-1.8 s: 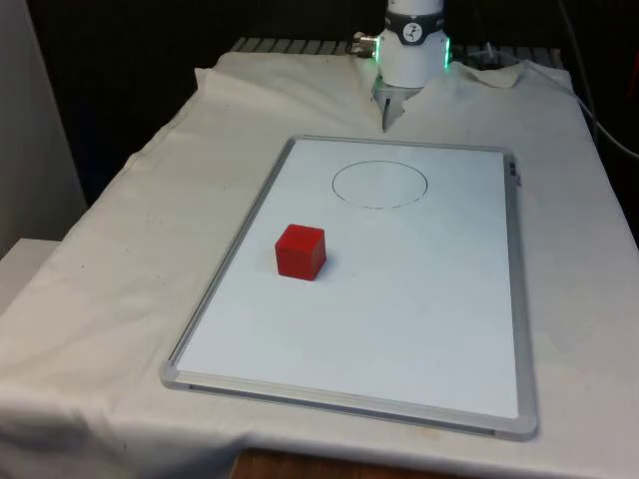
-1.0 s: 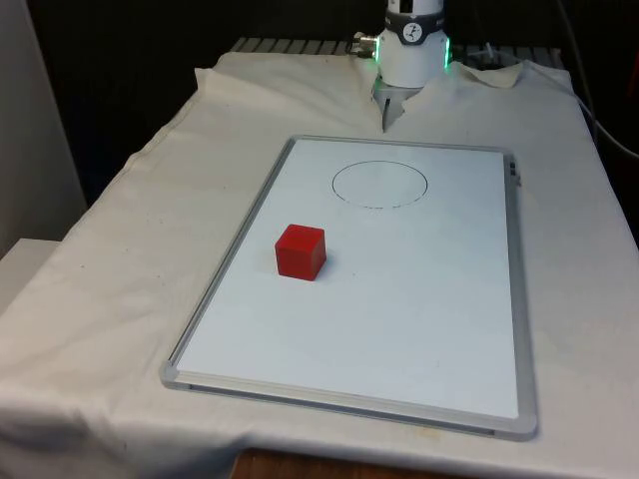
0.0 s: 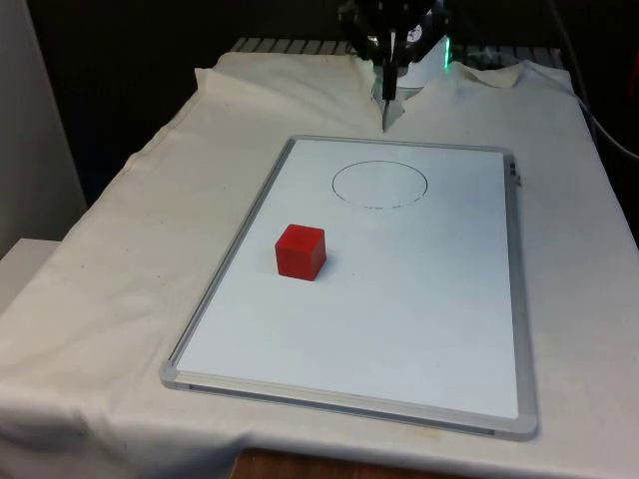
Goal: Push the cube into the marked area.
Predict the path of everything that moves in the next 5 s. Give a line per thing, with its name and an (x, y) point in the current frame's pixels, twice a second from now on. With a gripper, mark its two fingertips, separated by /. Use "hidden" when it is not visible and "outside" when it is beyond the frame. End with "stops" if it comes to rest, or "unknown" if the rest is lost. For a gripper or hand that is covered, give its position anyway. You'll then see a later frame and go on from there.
red cube: (301, 252) (301, 252) (301, 252) (301, 253) (302, 253) (303, 253) (308, 252) (325, 247) (342, 241) (354, 237) (357, 236)
black robot gripper: (385, 98)/(392, 98) (353, 153)/(360, 153) (320, 208)/(327, 208) (293, 252)/(299, 252) (286, 254)/(292, 254) (279, 257)/(285, 257) (277, 258)/(283, 258) (293, 255)/(299, 255) (310, 253)/(316, 252) (324, 245)/(329, 244) (320, 252)/(326, 251)

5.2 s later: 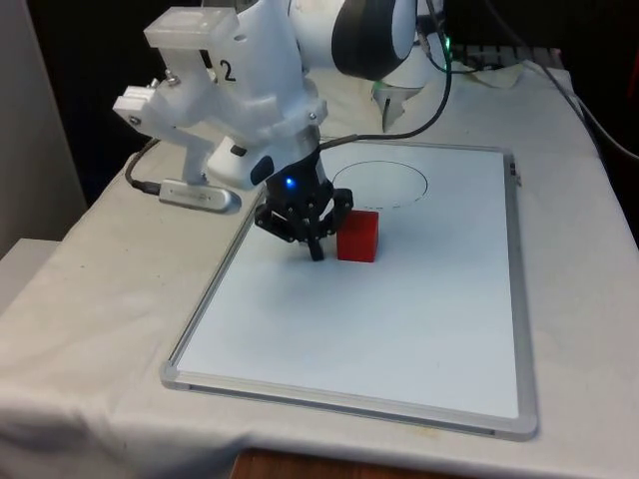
red cube: (357, 236) (362, 231) (367, 227) (374, 217) (384, 203) (381, 195) (378, 189) (383, 179) (386, 174) stops
black robot gripper: (315, 259)/(321, 258) (330, 250)/(336, 249) (346, 240)/(352, 239) (366, 230)/(372, 229) (388, 220)/(394, 218) (382, 214)/(388, 212) (368, 210)/(374, 208) (365, 196)/(370, 194) (361, 191)/(367, 189) (363, 196)/(369, 194) (365, 188)/(371, 186)

